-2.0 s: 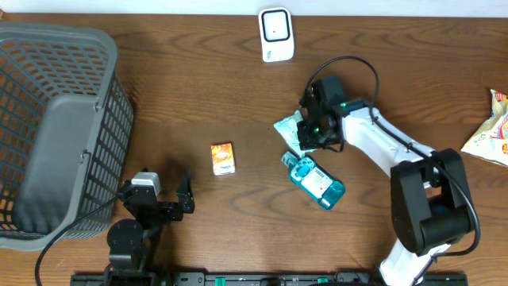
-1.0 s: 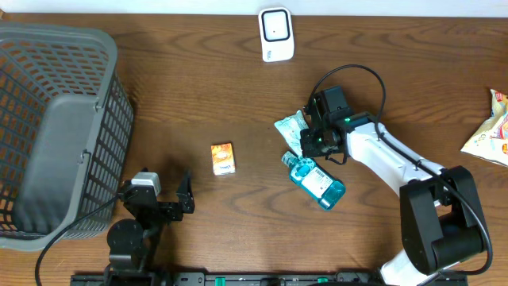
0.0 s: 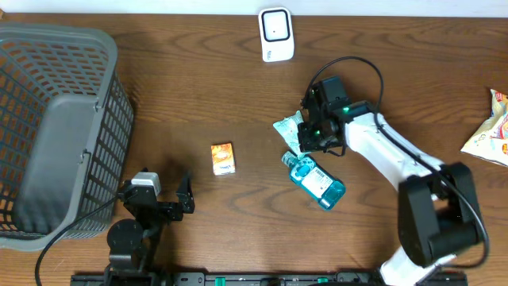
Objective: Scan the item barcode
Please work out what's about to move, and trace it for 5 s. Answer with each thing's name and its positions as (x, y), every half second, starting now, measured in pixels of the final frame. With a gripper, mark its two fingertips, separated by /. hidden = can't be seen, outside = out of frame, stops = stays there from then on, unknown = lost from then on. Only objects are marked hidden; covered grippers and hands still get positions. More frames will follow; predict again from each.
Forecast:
pale green wipes packet: (297, 134) (299, 135) (301, 136) (301, 136) (300, 136) (297, 136) (296, 129) (300, 117) (327, 112) (341, 126) (340, 142)
robot's right gripper: (303, 143)/(303, 143) (304, 149)/(304, 149) (288, 113)/(323, 107) (289, 130)/(317, 118) (292, 128)/(314, 118) (290, 135)/(294, 132) (293, 125)/(293, 125) (294, 106)/(295, 106) (325, 100)/(326, 100) (337, 116)/(338, 116) (333, 133)/(334, 133)

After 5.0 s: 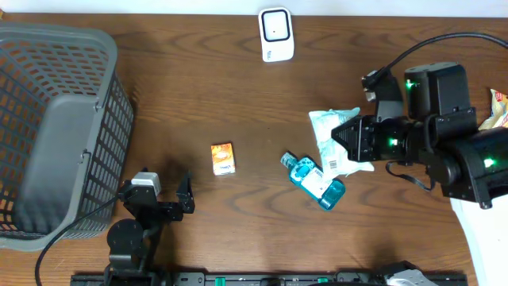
pale green wipes packet: (340, 142) (317, 155) (302, 149) (287, 116) (284, 70) (271, 30) (264, 13) (266, 23) (264, 20) (266, 22) (282, 27)
robot's right gripper: (333, 133)/(334, 133) (310, 145)/(311, 145) (299, 145)/(300, 145) (284, 112)/(285, 112) (288, 74)/(289, 73) (276, 37)/(277, 36) (255, 4)/(256, 4) (263, 18)/(263, 17) (260, 16)/(261, 15) (261, 20)/(261, 19) (261, 31)/(262, 30)

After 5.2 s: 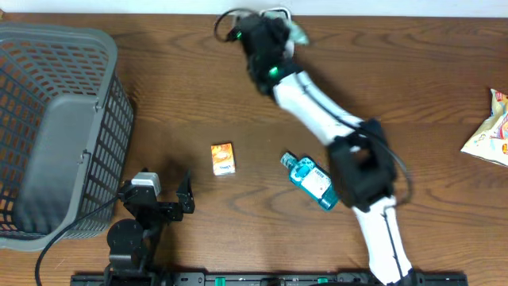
pale green wipes packet: (289, 29) (408, 25) (483, 110) (470, 118) stops
blue mouthwash bottle: (315, 181) (315, 181) (315, 181) (315, 181) (315, 181) (315, 181) (314, 179) (309, 170) (303, 161) (296, 151) (282, 133)
robot's right gripper: (285, 21)/(286, 20) (432, 40)/(433, 40) (497, 95)/(500, 96) (468, 59)/outside (342, 61)/(377, 51) (274, 152)/(294, 129) (276, 169)/(291, 153) (281, 167)/(290, 159) (281, 161)/(286, 157) (268, 122)/(274, 118) (255, 97)/(261, 94)

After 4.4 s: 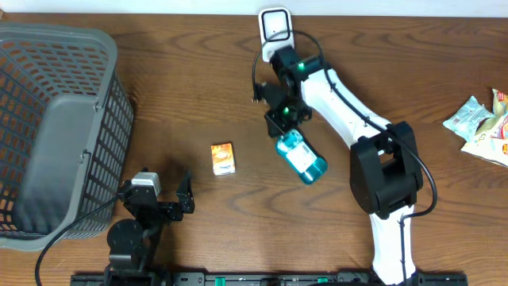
blue mouthwash bottle: (299, 154) (285, 137) (270, 119) (257, 105) (249, 100) (241, 95) hidden hidden (259, 108) (264, 116) (268, 123)
robot's right gripper: (272, 131)/(277, 126) (257, 101)/(263, 97) (251, 85)/(257, 82) (247, 80)/(254, 76) (231, 78)/(238, 73) (232, 76)/(239, 71) (256, 73)/(264, 72) (253, 81)/(261, 82) (254, 88)/(263, 88) (255, 83)/(268, 83) (238, 88)/(279, 83)

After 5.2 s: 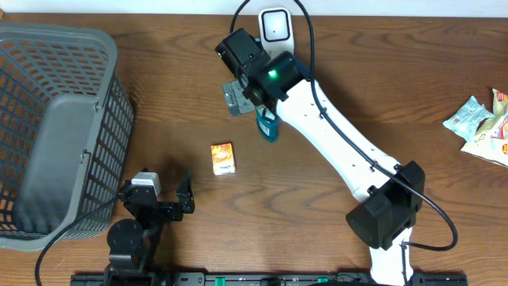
robot's right gripper: (238, 99)/(277, 86) (242, 109)/(278, 94) (246, 114)/(274, 101) (258, 108)/(269, 103) (260, 108)/(270, 104) (260, 113)/(274, 108) (259, 115)/(276, 109) (261, 116)/(279, 109) (255, 120)/(274, 112) (255, 117)/(277, 107) (249, 118)/(286, 107)

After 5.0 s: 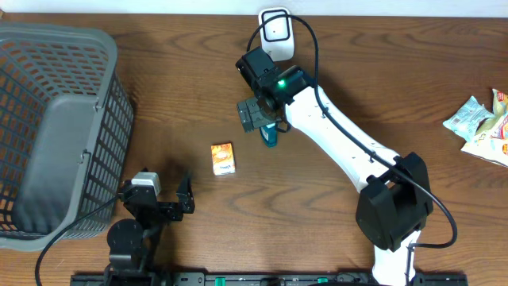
blue mouthwash bottle: (268, 128) (269, 128) (269, 128) (270, 132) (275, 130) (288, 145) (288, 158) (287, 161) (289, 161) (298, 162) (318, 158)
robot's right gripper: (249, 118)/(286, 107) (252, 119)/(282, 111) (259, 115)/(275, 111) (263, 121)/(274, 118) (272, 113)/(281, 111) (293, 128)/(297, 127) (295, 143)/(295, 142) (295, 143)/(294, 143) (295, 145)/(295, 145) (296, 148)/(296, 149) (317, 143)/(324, 138)

